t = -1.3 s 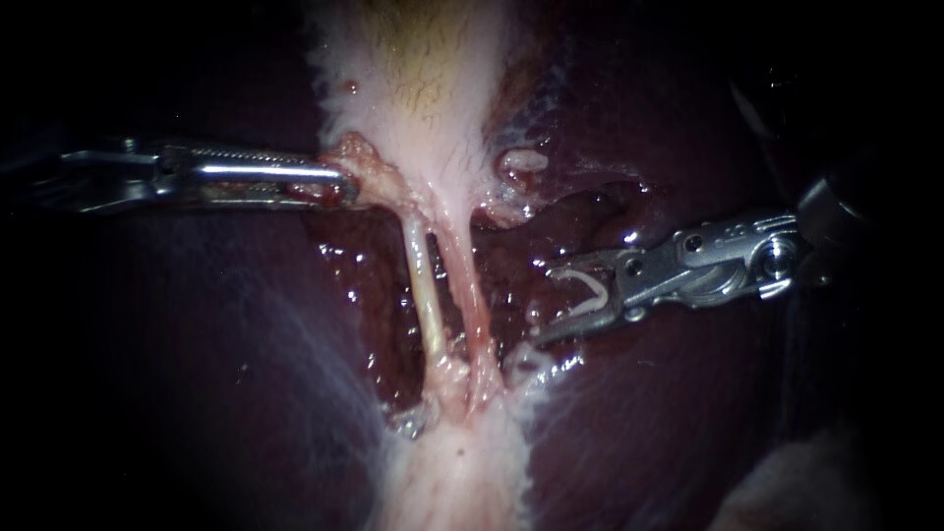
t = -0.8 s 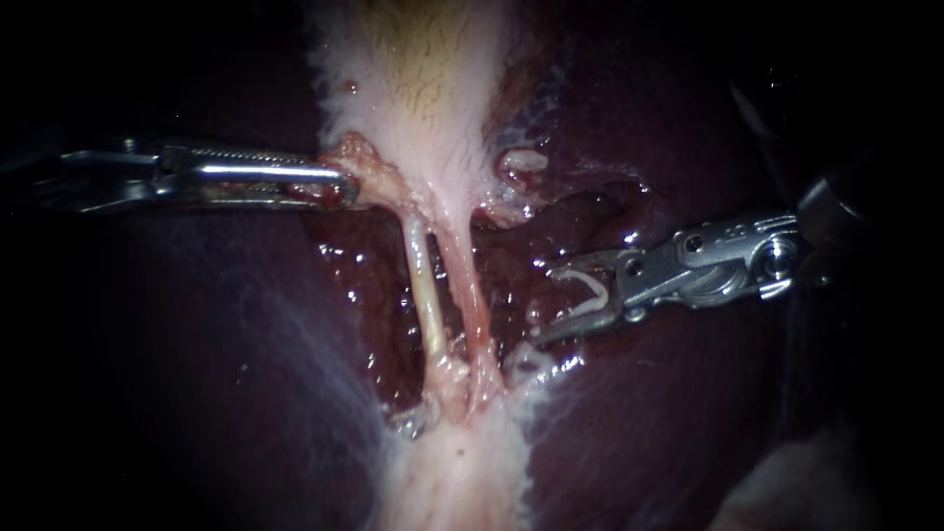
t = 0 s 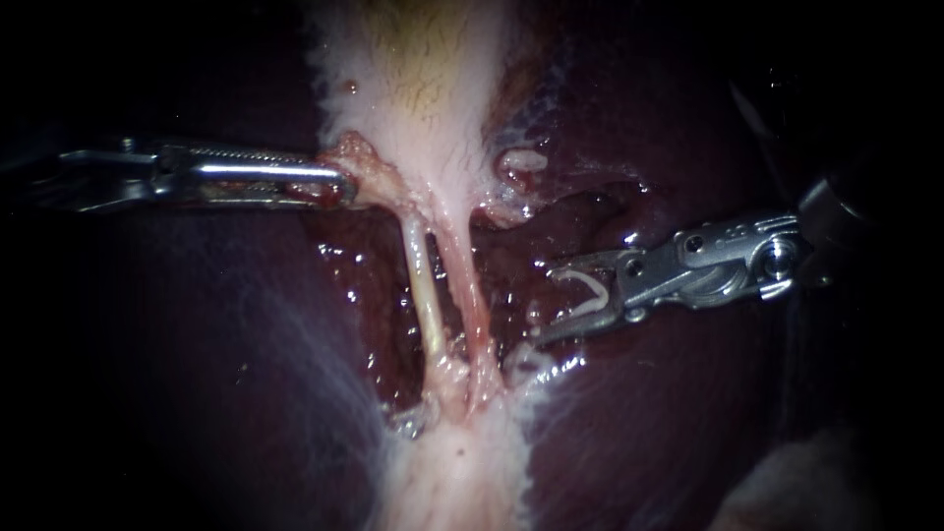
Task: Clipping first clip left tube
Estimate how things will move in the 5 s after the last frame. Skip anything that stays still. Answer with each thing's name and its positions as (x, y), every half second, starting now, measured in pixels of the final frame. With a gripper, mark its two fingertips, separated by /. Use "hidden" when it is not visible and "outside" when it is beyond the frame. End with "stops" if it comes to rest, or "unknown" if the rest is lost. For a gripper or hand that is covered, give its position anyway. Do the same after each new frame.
white surgical clip: (580, 299) (583, 299) (580, 306) (549, 333) (513, 332) (488, 330) (472, 320) (449, 353) (425, 385) (407, 410) (401, 414)
pale yellow tube: (423, 289) (423, 289) (422, 288) (418, 286) (414, 286) (410, 286) (409, 286) (406, 295) (404, 303) (396, 317) (393, 324)
pink tissue flap: (369, 171) (369, 170) (367, 168) (359, 162) (354, 161) (351, 162) stops
left gripper: (350, 177)/(347, 196) (350, 176)/(347, 195) (348, 174)/(345, 194) (341, 169)/(338, 188) (336, 167)/(333, 186) stops
right gripper: (552, 271)/(535, 341) (547, 270)/(536, 341) (536, 276)/(530, 349) (500, 304)/(496, 381) (464, 305)/(461, 381) (447, 301)/(440, 376) (434, 294)/(426, 364) (407, 326)/(405, 400) (380, 359)/(384, 436) (356, 384)/(366, 463) (348, 393)/(359, 461)

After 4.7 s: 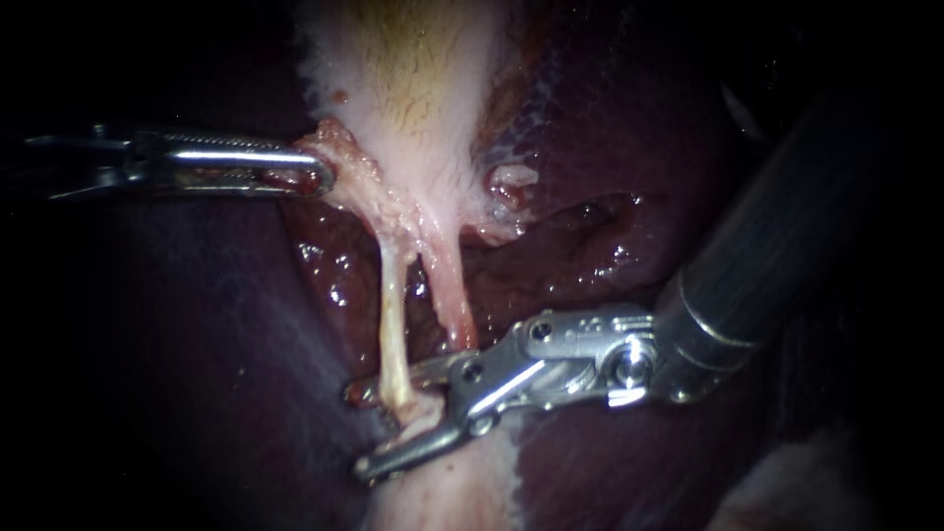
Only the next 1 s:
white surgical clip: (401, 417) (401, 412) (398, 398)
right gripper: (348, 392)/(360, 472) (348, 394)/(358, 454) (350, 397)/(351, 410)

